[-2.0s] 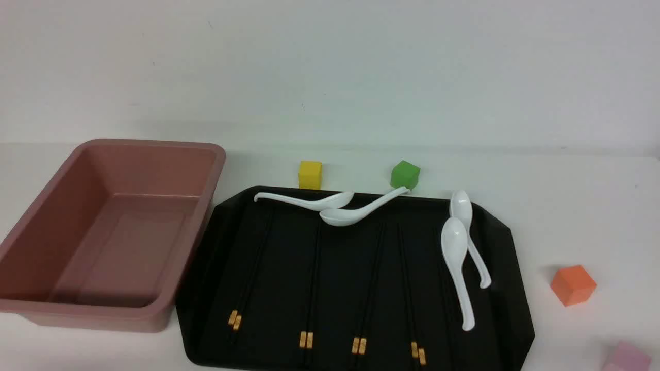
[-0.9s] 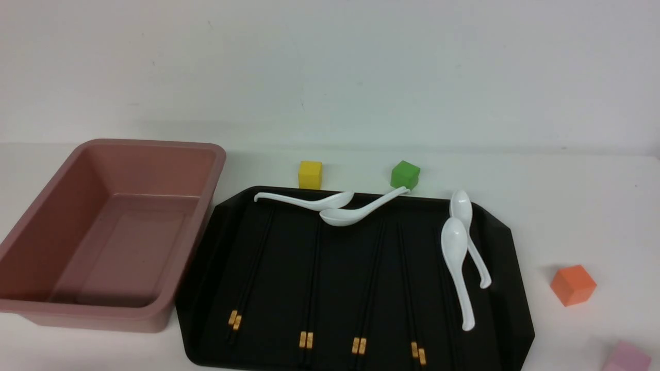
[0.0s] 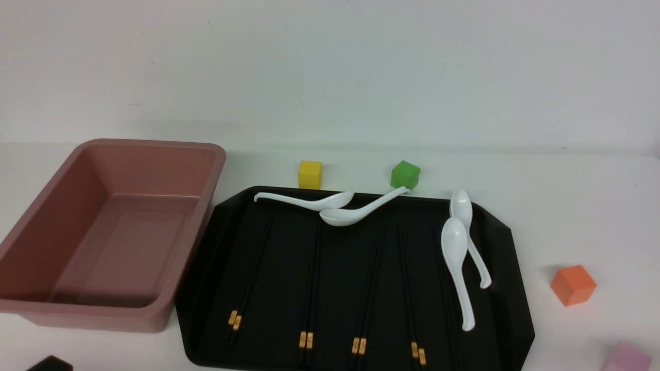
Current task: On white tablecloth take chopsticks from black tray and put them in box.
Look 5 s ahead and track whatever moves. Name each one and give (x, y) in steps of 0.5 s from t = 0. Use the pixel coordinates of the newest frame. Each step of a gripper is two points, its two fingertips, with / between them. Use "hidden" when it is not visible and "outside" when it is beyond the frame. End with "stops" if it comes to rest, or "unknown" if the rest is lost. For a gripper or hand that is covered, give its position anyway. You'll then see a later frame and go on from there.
robot's left gripper: outside/(56, 367) outside (211, 351)/(211, 351) (230, 333)/(230, 333) (229, 300)/(252, 300) (231, 303)/(257, 304) (236, 296)/(254, 297) (223, 277)/(243, 279) (242, 272)/(262, 272) (241, 287)/(262, 288) (252, 286)/(264, 286)

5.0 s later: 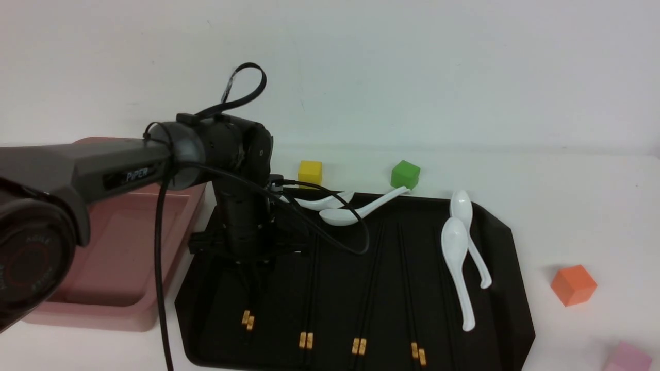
pair of black chopsticks with gold bands: (257, 273) (259, 273) (257, 232) (183, 203) (60, 182) (79, 220) (106, 249) (106, 249) (82, 255) stops
pink plastic box: (102, 233) (102, 233) (102, 233) (102, 233) (102, 233) (102, 233) (102, 233) (102, 233) (76, 236) stops
robot's left gripper: (252, 286)/(264, 286) (254, 291)/(263, 291) (257, 252)/(267, 251) (185, 191)/(196, 188) (55, 198)/(66, 196) (72, 235)/(85, 232) (71, 227)/(83, 225) (57, 242)/(57, 242) (8, 264)/(8, 264) (92, 247)/(92, 247) (158, 225)/(158, 225)

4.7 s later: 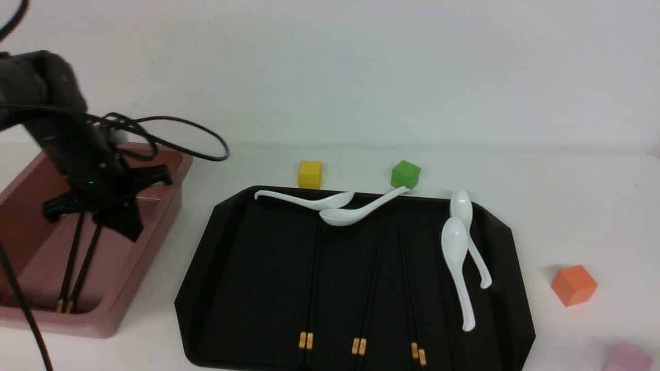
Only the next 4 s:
robot's left gripper: (139, 237)/(139, 237) (159, 213)/(159, 213) (99, 133)/(99, 133) (14, 236)/(14, 236) outside outside outside outside outside

